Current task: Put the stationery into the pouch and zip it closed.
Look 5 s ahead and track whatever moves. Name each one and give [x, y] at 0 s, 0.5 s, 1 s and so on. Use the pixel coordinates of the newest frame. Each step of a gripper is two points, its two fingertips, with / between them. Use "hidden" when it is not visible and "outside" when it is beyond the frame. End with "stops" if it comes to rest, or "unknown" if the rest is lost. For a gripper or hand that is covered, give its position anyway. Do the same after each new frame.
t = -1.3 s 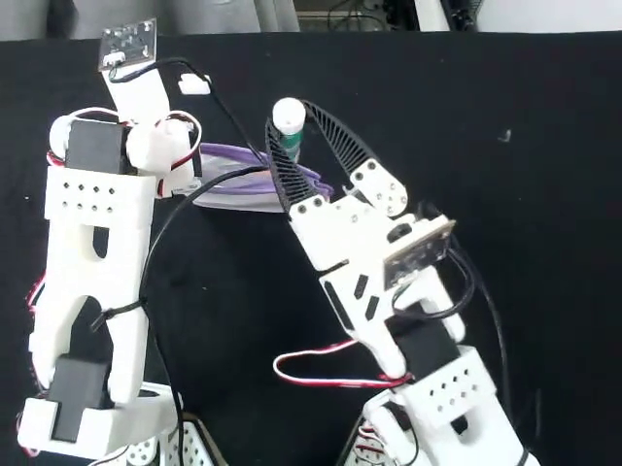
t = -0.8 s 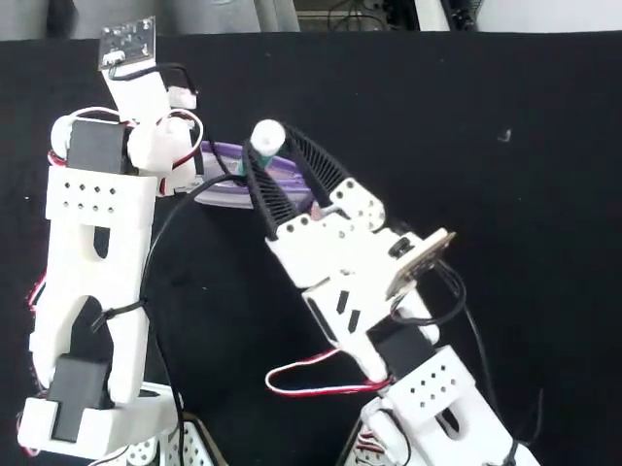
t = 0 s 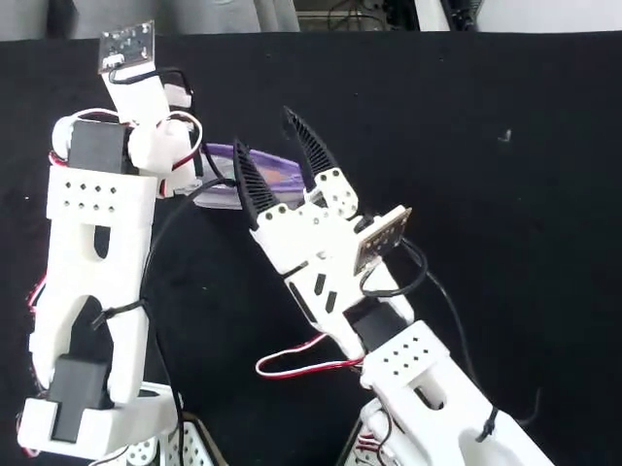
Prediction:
mesh pouch with purple zipper: [243, 178] [236, 176] [230, 175] [224, 174] [223, 174] [222, 175] [222, 174] [224, 172] [241, 158] [287, 143] [349, 163]
green and white glue stick: [233, 175] [228, 173] [223, 172] [218, 170] [217, 170] [217, 171] [216, 171] [219, 171] [242, 170] [286, 163] [341, 178]
orange and black marker: [249, 177] [240, 173] [232, 170] [224, 167] [223, 168] [222, 168] [222, 167] [224, 169] [242, 173] [279, 164] [330, 182]
white pen: hidden hidden hidden hidden hidden hidden hidden hidden [234, 178] [271, 167] [320, 184]
left gripper: [185, 157]/[191, 151] [175, 156]/[181, 150] [165, 154]/[171, 148] [155, 152]/[161, 147] [154, 153]/[160, 148] [154, 154]/[159, 149] [154, 154]/[159, 149] [159, 149]/[165, 143] [196, 120]/[204, 115] [280, 93]/[289, 88] [387, 113]/[395, 109]
right gripper: [236, 137]/[284, 106] [265, 148]/[314, 120] [294, 158]/[345, 134] [323, 169]/[375, 149] [301, 187]/[339, 168] [283, 200]/[308, 182] [278, 190]/[301, 177] [279, 177]/[299, 168] [305, 168]/[322, 161] [337, 201]/[354, 192] [382, 217]/[399, 207]

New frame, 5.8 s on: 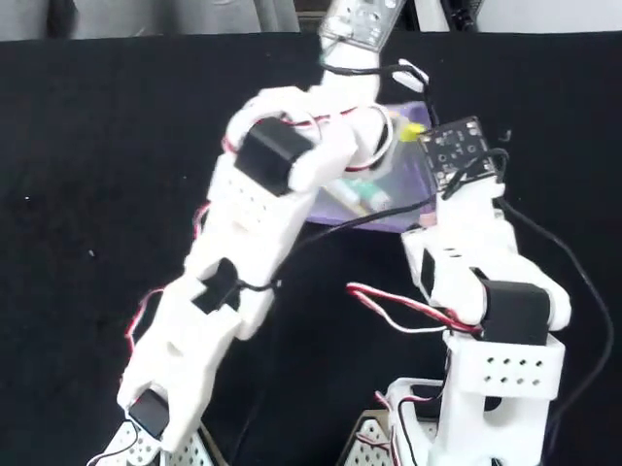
mesh pouch with purple zipper: [374, 173] [376, 182] [366, 176] [353, 172] [351, 175] [351, 176] [351, 176] [352, 176] [345, 182] [325, 195] [311, 206]
green and white glue stick: [363, 185] [367, 178] [351, 173] [334, 172] hidden hidden hidden hidden hidden hidden hidden
orange and black marker: [349, 189] [351, 177] [334, 170] [314, 171] hidden hidden hidden hidden hidden hidden hidden
white pen: [341, 191] [346, 173] [334, 164] [318, 165] [310, 179] [309, 183] hidden hidden hidden hidden hidden
left gripper: [402, 122]/[426, 128] [320, 67]/[371, 75] [248, 111]/[306, 121] [202, 180]/[257, 192] [235, 202]/[282, 224] [260, 192]/[304, 220] [289, 189]/[329, 220] [316, 190]/[342, 217] [322, 198]/[337, 217] [301, 211]/[318, 226] [283, 221]/[302, 233]
right gripper: [416, 221]/[433, 213] [419, 220]/[437, 211] [379, 214]/[397, 205] [336, 210]/[354, 199] [330, 208]/[349, 197] [330, 208]/[349, 197] [330, 208]/[349, 197] [330, 208]/[349, 197] [334, 204]/[352, 193] [343, 194]/[361, 184] [346, 183]/[364, 173]

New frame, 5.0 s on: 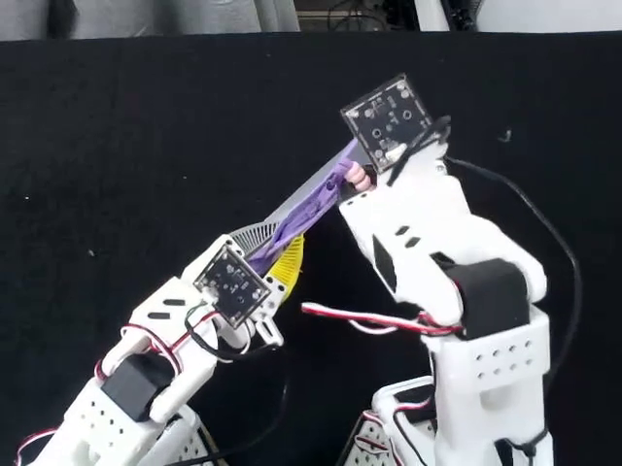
mesh pouch with purple zipper: [311, 206] [302, 207] [307, 205] [316, 205] [325, 206] [321, 195] [297, 176] [285, 169] stops
green and white glue stick: hidden hidden hidden hidden [314, 223] hidden [295, 188] [297, 187] stops
orange and black marker: hidden hidden hidden hidden [286, 236] hidden [255, 162] stops
white pen: hidden hidden hidden hidden [294, 229] hidden [258, 173] stops
left gripper: [283, 221]/[302, 233] [275, 227]/[295, 239] [279, 227]/[298, 238] [282, 230]/[309, 250] [285, 232]/[319, 262] [236, 237]/[274, 256] [148, 245]/[194, 247] [108, 247]/[158, 242] [101, 246]/[150, 237] [101, 246]/[150, 237] [97, 249]/[146, 236]
right gripper: [346, 183]/[364, 173] [376, 153]/[394, 145] [407, 119]/[425, 113] [416, 117]/[433, 111] [424, 114]/[441, 109] [416, 135]/[432, 130] [371, 181]/[386, 175] [338, 204]/[354, 197] [323, 209]/[340, 199] [366, 208]/[393, 198] [383, 223]/[410, 215]

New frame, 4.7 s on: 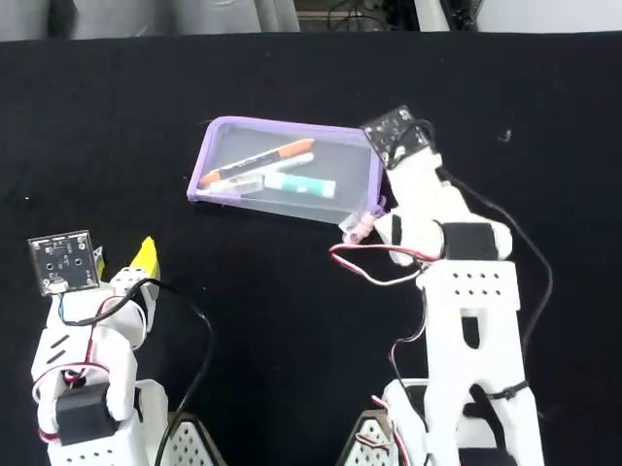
left gripper: [101, 246]/[150, 237] [94, 250]/[143, 236] [110, 248]/[158, 237] [95, 237]/[148, 225] [84, 243]/[140, 230] [79, 256]/[139, 244] [98, 277]/[155, 270] [130, 265]/[177, 258] [138, 283]/[184, 279] [142, 290]/[187, 287] [142, 290]/[187, 287]
right gripper: [384, 208]/[414, 197] [383, 234]/[407, 226] [381, 263]/[400, 257] stops

